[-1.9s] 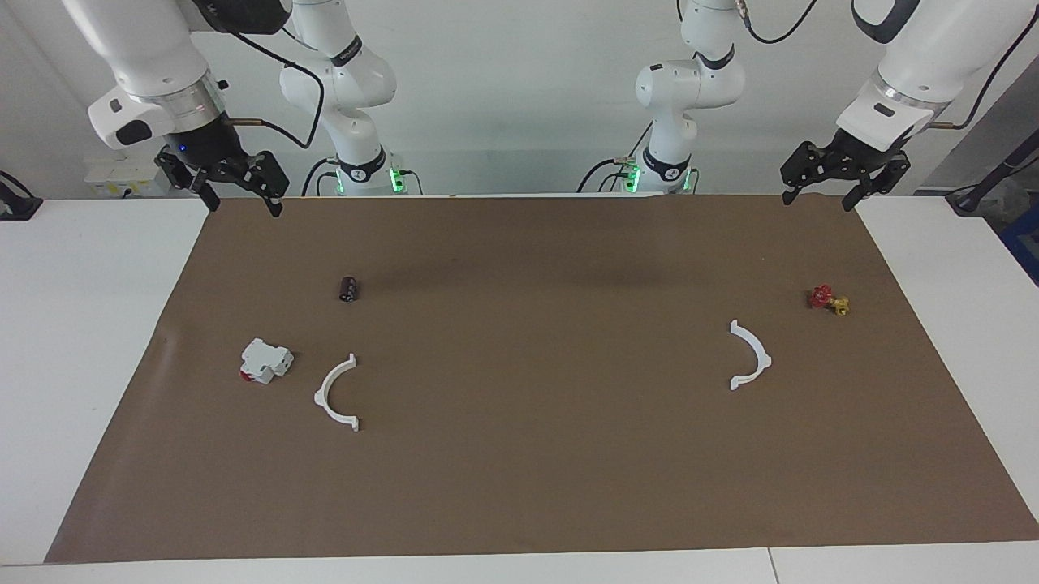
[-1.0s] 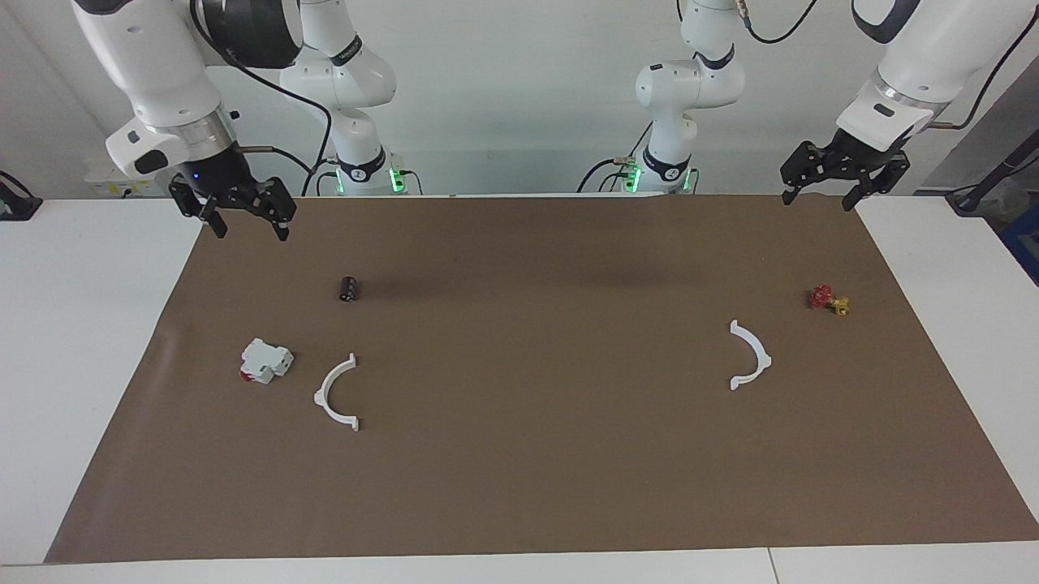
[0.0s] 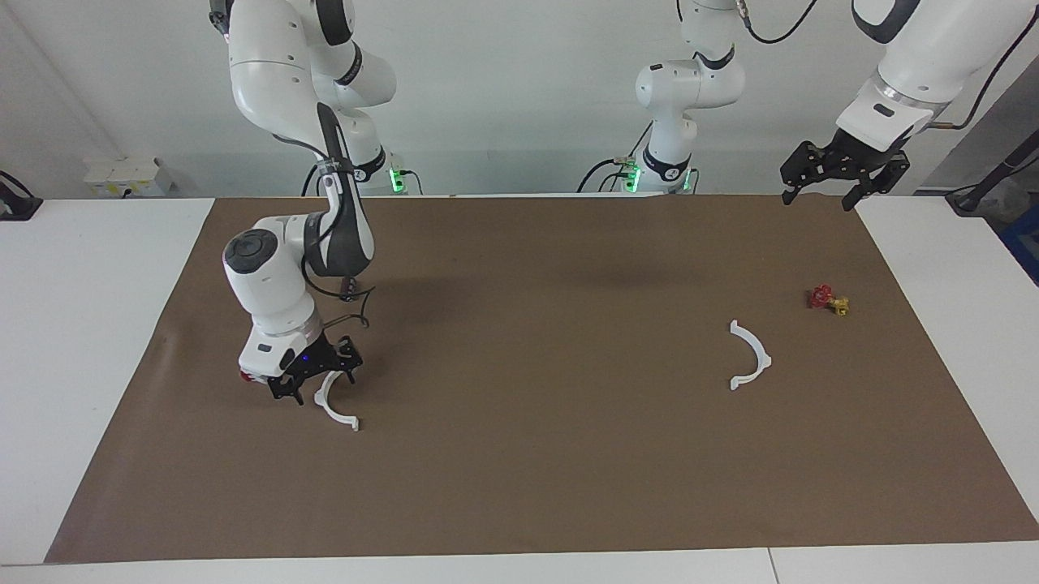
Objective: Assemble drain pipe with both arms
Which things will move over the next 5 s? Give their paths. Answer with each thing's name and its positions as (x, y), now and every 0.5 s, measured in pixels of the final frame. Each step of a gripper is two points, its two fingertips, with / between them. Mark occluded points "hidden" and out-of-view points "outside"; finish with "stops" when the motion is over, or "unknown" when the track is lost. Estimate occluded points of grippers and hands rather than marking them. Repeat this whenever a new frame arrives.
white half-ring pipe clamp: (336, 393) (336, 393) (336, 392) (347, 372) (435, 339) (499, 325) (516, 328) (522, 331) stops
robot's right gripper: (296, 396)/(345, 378) (303, 409)/(343, 391) (312, 407)/(332, 397) (322, 393)/(332, 388) (422, 337)/(432, 335) (481, 329)/(490, 328) (498, 340)/(507, 338) (506, 340)/(515, 338) (504, 342)/(514, 341) (497, 343)/(519, 339) (485, 342)/(528, 335)

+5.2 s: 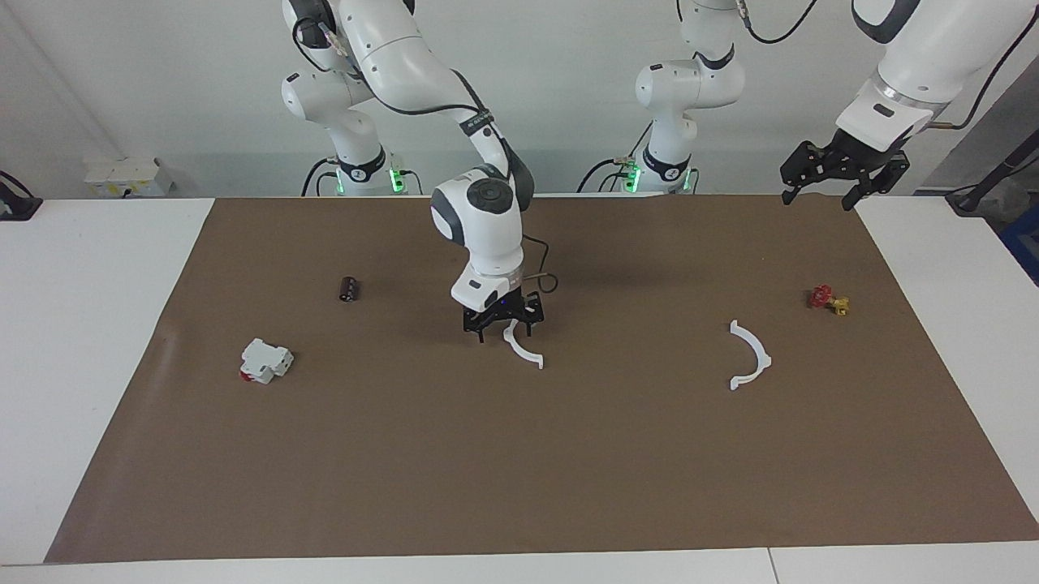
robot's left gripper: (790, 200)/(847, 204) (790, 200)/(847, 204) (790, 200)/(847, 204) (790, 200)/(847, 204) (790, 200)/(847, 204) (791, 197)/(846, 201) (799, 207)/(854, 210) (796, 257)/(848, 258) (784, 325)/(831, 325) (764, 337)/(805, 340) (751, 356)/(791, 360)
robot's right gripper: (469, 337)/(514, 333) (341, 308)/(393, 315) (260, 246)/(316, 254) (237, 202)/(297, 206) (241, 204)/(300, 208) (241, 204)/(300, 208) (242, 204)/(301, 208) (235, 208)/(294, 213) stops

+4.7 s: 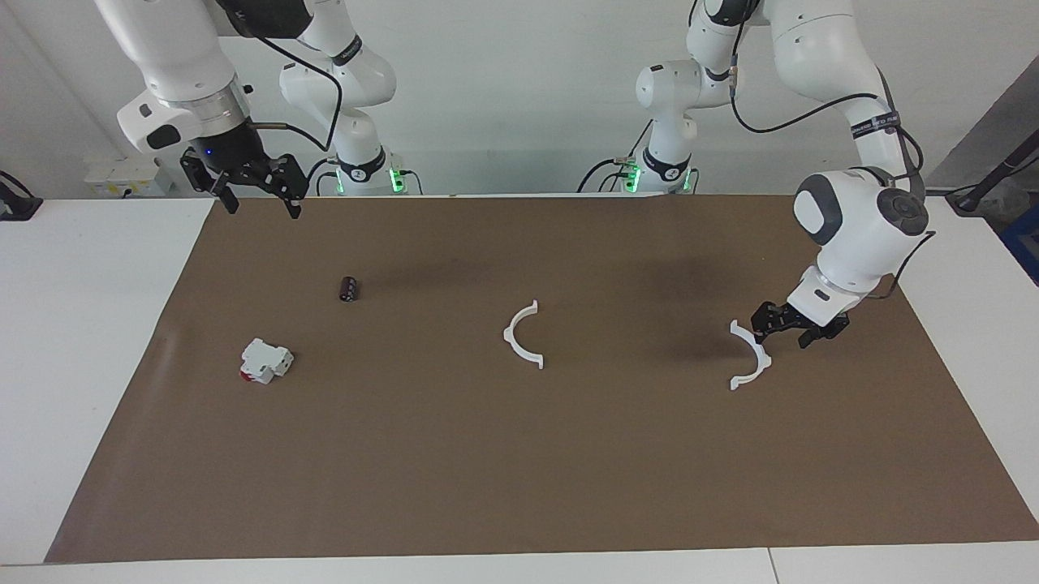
white half-ring pipe clamp: (750, 355) (750, 355) (750, 355) (737, 351) (671, 344) (610, 337) (588, 340) (574, 336) stops
robot's left gripper: (758, 345)/(798, 348) (750, 354)/(787, 359) (757, 356)/(774, 359) (758, 353)/(768, 354) (689, 345)/(699, 344) (620, 334)/(630, 333) (598, 338)/(607, 337) (581, 333)/(590, 332) stops

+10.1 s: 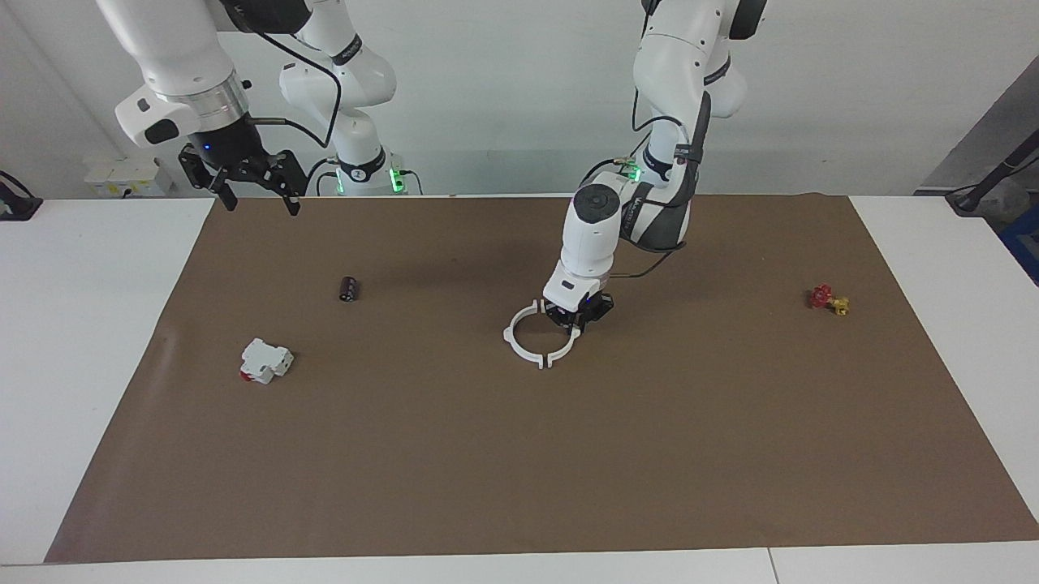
robot's left gripper: (569, 330)/(578, 329) (568, 329)/(577, 328) (566, 328)/(575, 327) (565, 328)/(574, 326) (563, 328)/(572, 326) (562, 329)/(570, 328) (562, 329)/(570, 328) (561, 331)/(570, 329) (560, 333)/(569, 332) (548, 336)/(580, 332) (560, 327)/(603, 321)

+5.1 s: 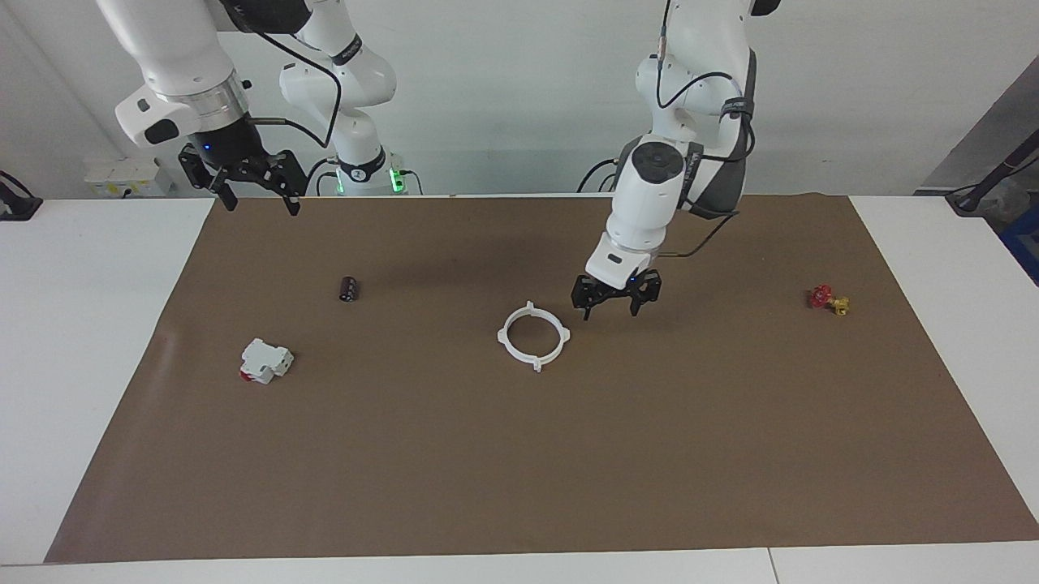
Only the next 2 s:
robot's left gripper: (583, 318)/(627, 313) (675, 296)/(723, 295) (770, 262)/(821, 262) (816, 224)/(873, 224) (817, 200)/(875, 202)

